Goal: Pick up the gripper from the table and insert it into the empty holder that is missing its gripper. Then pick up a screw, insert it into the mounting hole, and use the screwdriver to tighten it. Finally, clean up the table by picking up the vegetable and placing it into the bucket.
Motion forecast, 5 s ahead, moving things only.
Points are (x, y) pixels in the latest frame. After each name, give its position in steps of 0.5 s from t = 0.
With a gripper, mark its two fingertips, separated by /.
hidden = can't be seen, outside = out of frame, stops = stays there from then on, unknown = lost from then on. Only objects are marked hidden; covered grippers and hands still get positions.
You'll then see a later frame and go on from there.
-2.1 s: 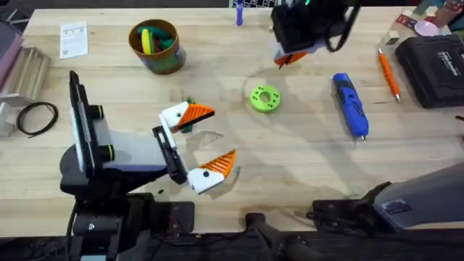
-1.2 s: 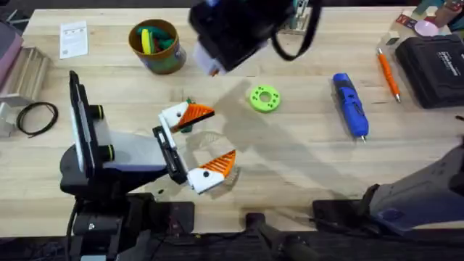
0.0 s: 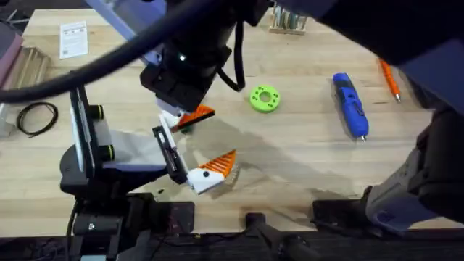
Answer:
right gripper: (173, 107)/(177, 108) (173, 107)/(177, 109) (173, 108)/(178, 110) (176, 112)/(180, 113) (176, 112)/(180, 114) (176, 113)/(181, 114) (176, 113)/(181, 115) (206, 98)/(223, 98) (244, 78)/(276, 77) (281, 59)/(329, 56) (343, 66)/(393, 70)

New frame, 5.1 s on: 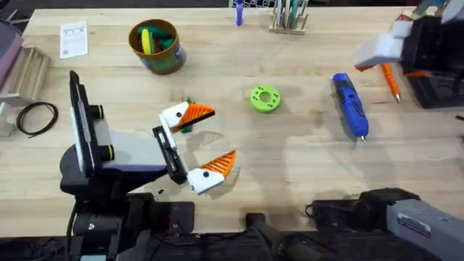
small black screw: (179, 115) (182, 120) (188, 134) stops
blue electric screwdriver: (351, 106) (351, 106) (351, 106) (351, 106) (353, 106) (356, 105) (358, 103) (356, 103) (352, 105) (339, 76) (324, 38)
left gripper: (215, 112)/(236, 150) (217, 117)/(233, 144) (223, 128)/(225, 130) stops
right gripper: (357, 69)/(406, 75) (355, 76)/(401, 83) (351, 78)/(397, 83) (340, 79)/(385, 82) (330, 92)/(370, 90) (325, 100)/(364, 96) (327, 101)/(365, 93) (329, 104)/(359, 94) (335, 100)/(355, 94) outside outside

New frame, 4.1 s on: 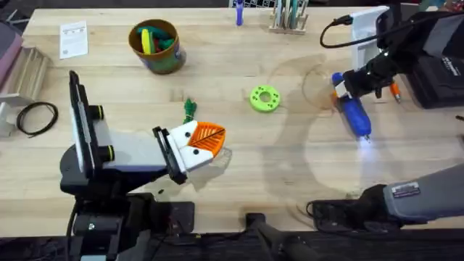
blue electric screwdriver: (352, 105) (336, 68) (321, 31) hidden hidden (180, 27) (164, 40) (160, 47) (162, 55) (158, 62) (155, 66)
right gripper: (336, 99)/(355, 94) outside outside outside outside (159, 4)/(167, 0) (141, 28)/(152, 6) (140, 42)/(151, 14) (150, 63)/(157, 32) (149, 73)/(155, 42) (146, 78)/(153, 45)

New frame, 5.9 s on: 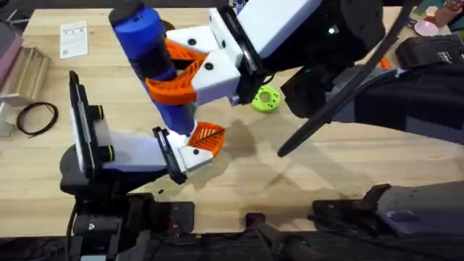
blue electric screwdriver: (154, 70) (154, 70) (154, 70) (154, 70) (154, 68) (136, 35) (224, 28) (274, 47) (323, 66) (340, 75) (335, 78)
right gripper: (146, 80)/(152, 49) (146, 81)/(152, 49) (146, 81)/(152, 49) (146, 81)/(152, 49) (146, 78)/(152, 46) (99, 11)/(117, 0) (202, 1)/(216, 0) (253, 33)/(264, 26) (304, 65)/(312, 52) (322, 85)/(328, 64) (316, 95)/(325, 66)

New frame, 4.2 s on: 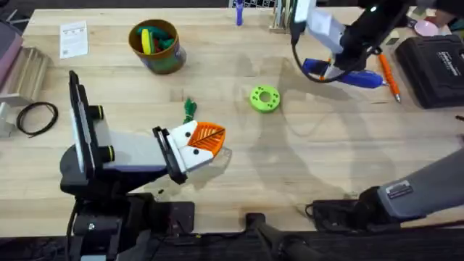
small black screw: (188, 134) (188, 134) (188, 134) (183, 122) (177, 113) (167, 110) (152, 106) (131, 95) hidden hidden hidden
blue electric screwdriver: (343, 73) (338, 76) (333, 79) stops
green toy vegetable: (188, 116) (188, 116) (188, 116) (188, 116) (188, 116) (188, 116) (188, 116) (188, 116) (188, 116) (188, 116) (184, 106)
left gripper: (223, 128)/(225, 130) (223, 128)/(225, 130) (223, 128)/(225, 130) (218, 118)/(232, 143) (212, 110)/(235, 146) (202, 105)/(228, 135) (188, 99)/(219, 121) (169, 87)/(207, 102) (148, 80)/(192, 91) (157, 104)/(203, 109) (162, 100)/(199, 104)
right gripper: (325, 78)/(331, 62) (319, 89)/(327, 65) (314, 99)/(323, 67) (305, 94)/(323, 62) (286, 80)/(316, 57) (285, 82)/(320, 63) (299, 92)/(334, 75) (310, 98)/(345, 82) stops

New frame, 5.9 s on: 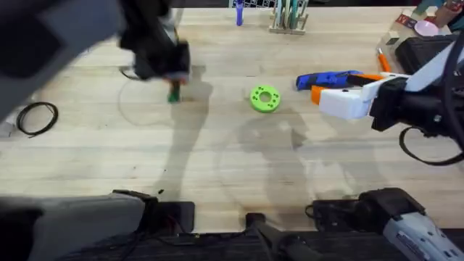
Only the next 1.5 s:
green toy vegetable: (175, 85) (157, 38) (154, 35) (157, 39)
left gripper: (169, 80)/(182, 81) (150, 33)/(163, 34) (129, 23)/(171, 24) (112, 22)/(164, 23)

